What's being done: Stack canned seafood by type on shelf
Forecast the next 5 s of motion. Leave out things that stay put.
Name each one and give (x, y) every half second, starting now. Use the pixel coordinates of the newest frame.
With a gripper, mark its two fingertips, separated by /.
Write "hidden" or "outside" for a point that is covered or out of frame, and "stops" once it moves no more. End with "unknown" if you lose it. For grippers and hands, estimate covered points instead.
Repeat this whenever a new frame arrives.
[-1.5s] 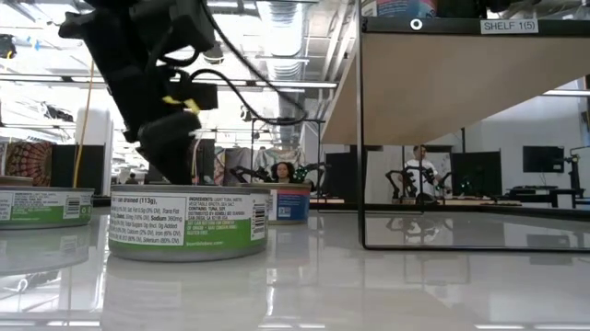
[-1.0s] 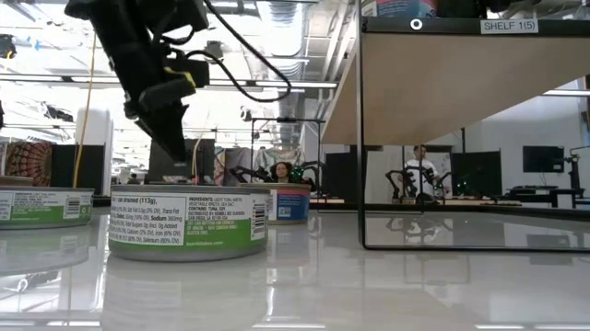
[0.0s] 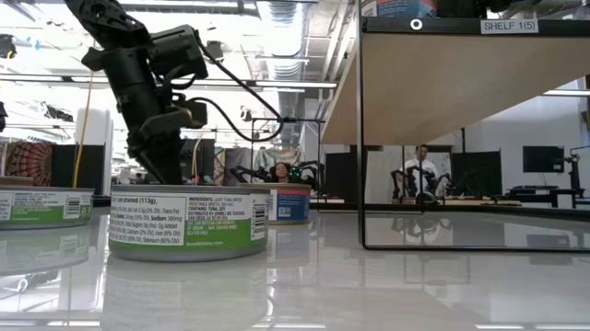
robot's left gripper: (175, 192)/(178, 192) (169, 194)/(169, 194) (166, 183)/(166, 183) (164, 175)/(172, 174) (163, 189)/(167, 187) (165, 192)/(166, 192) (163, 191)/(163, 191) (158, 175)/(158, 175) (145, 185)/(154, 185) (151, 184)/(152, 184) (160, 185)/(168, 183)

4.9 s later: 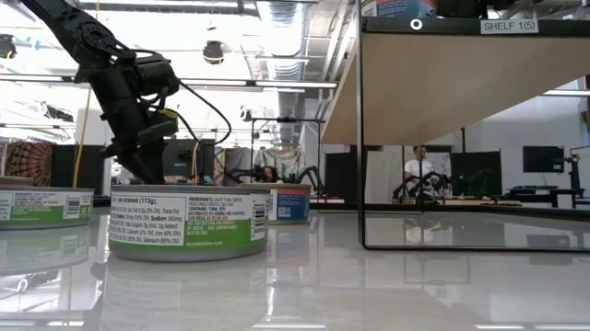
robot's left gripper: (153, 183)/(161, 182) (170, 188)/(176, 187) (171, 199)/(171, 199) (154, 206)/(154, 206) (158, 191)/(158, 191) (165, 157)/(171, 161) (140, 171)/(146, 179) (146, 194)/(151, 200) (160, 198)/(158, 198) (183, 166)/(178, 164) (184, 177)/(181, 176)

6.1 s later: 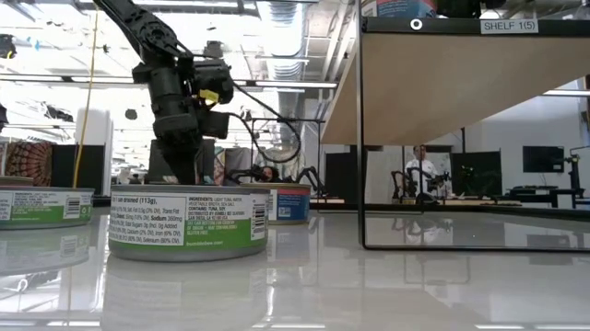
silver can with green label: hidden hidden hidden hidden hidden hidden (204, 188) (188, 188) (172, 188) stops
gold can with blue label: (275, 203) (275, 203) (275, 203) (275, 203) (277, 203) (283, 203) (289, 203) stops
robot's left gripper: (188, 194)/(188, 194) (185, 194)/(185, 194) (176, 197)/(176, 197) (185, 181)/(185, 181) (188, 167)/(179, 174) (188, 195)/(181, 202) (177, 208)/(177, 208) (176, 204)/(176, 204) (192, 157)/(174, 168) (186, 168)/(158, 176) (174, 175)/(163, 177)
robot's right gripper: outside/(416, 19) outside/(416, 19) outside/(416, 20) outside/(416, 24) (425, 7)/(414, 33) (418, 9)/(408, 34) (418, 8)/(408, 33) (418, 8)/(408, 33) (418, 6)/(408, 32) (418, 8)/(408, 32) (419, 12)/(409, 36)

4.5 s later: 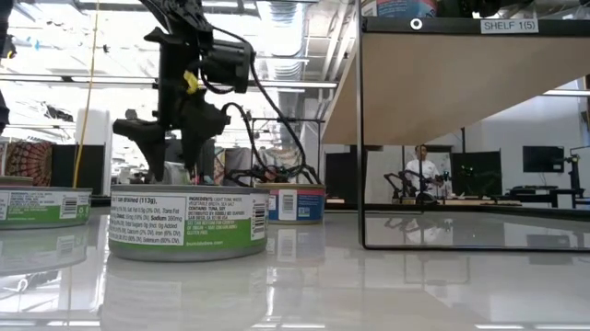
silver can with green label: (172, 188) (171, 187) (238, 94) (295, 35) (330, 23) (344, 9) (350, 13) (352, 25) hidden hidden hidden
robot's left gripper: (186, 168)/(158, 176) (174, 175)/(163, 177) (228, 93)/(225, 91) (311, 22)/(314, 7) (339, 22)/(342, 8) outside outside outside outside stops
robot's right gripper: (418, 8)/(408, 32) (419, 12)/(409, 36) (419, 6)/(409, 32) (405, 13)/(397, 41) (378, 17)/(373, 46) (359, 13)/(354, 43) (356, 21)/(353, 38) (363, 36)/(361, 48) (396, 65)/(397, 81) (390, 73)/(391, 94) (381, 65)/(382, 93)

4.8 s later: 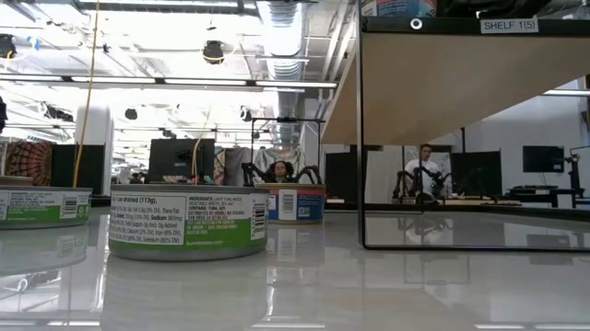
robot's left gripper: outside outside outside outside (317, 35)/(312, 30) (279, 57)/(274, 52) (275, 69)/(272, 65) (229, 95)/(229, 90) (246, 155)/(258, 151) (269, 172)/(285, 163) (268, 198)/(284, 195)
robot's right gripper: (383, 72)/(384, 95) (384, 69)/(388, 104) (389, 79)/(395, 112) (390, 80)/(398, 108) (411, 60)/(416, 84) (413, 25)/(412, 48) (397, 88)/(404, 99) (396, 38)/(399, 54) (398, 19)/(397, 39) stops

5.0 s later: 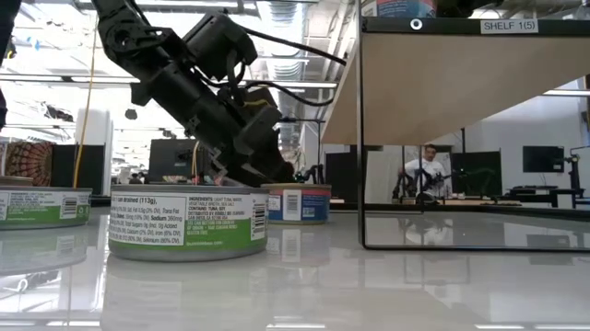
gold can with blue label: (296, 203) (256, 202) (241, 202) (239, 202) (230, 195) (222, 187) (223, 190) (227, 190) (232, 190) (237, 190) (250, 103)
robot's left gripper: (268, 198)/(284, 195) (227, 184)/(241, 188) (216, 167)/(231, 168) (208, 186)/(219, 187) (212, 195)/(212, 195) (196, 200)/(196, 200) (212, 144)/(214, 144) (216, 143)/(240, 143) (217, 179)/(246, 183) (227, 189)/(239, 193) (245, 101)/(250, 107)
robot's right gripper: (396, 22)/(395, 41) (398, 26)/(397, 45) (399, 21)/(398, 41) (399, 21)/(398, 41) (399, 21)/(398, 41) (399, 22)/(398, 41) (399, 21)/(398, 41) (401, 15)/(397, 36) (400, 16)/(397, 36) (402, 20)/(398, 40) (408, 19)/(401, 37)

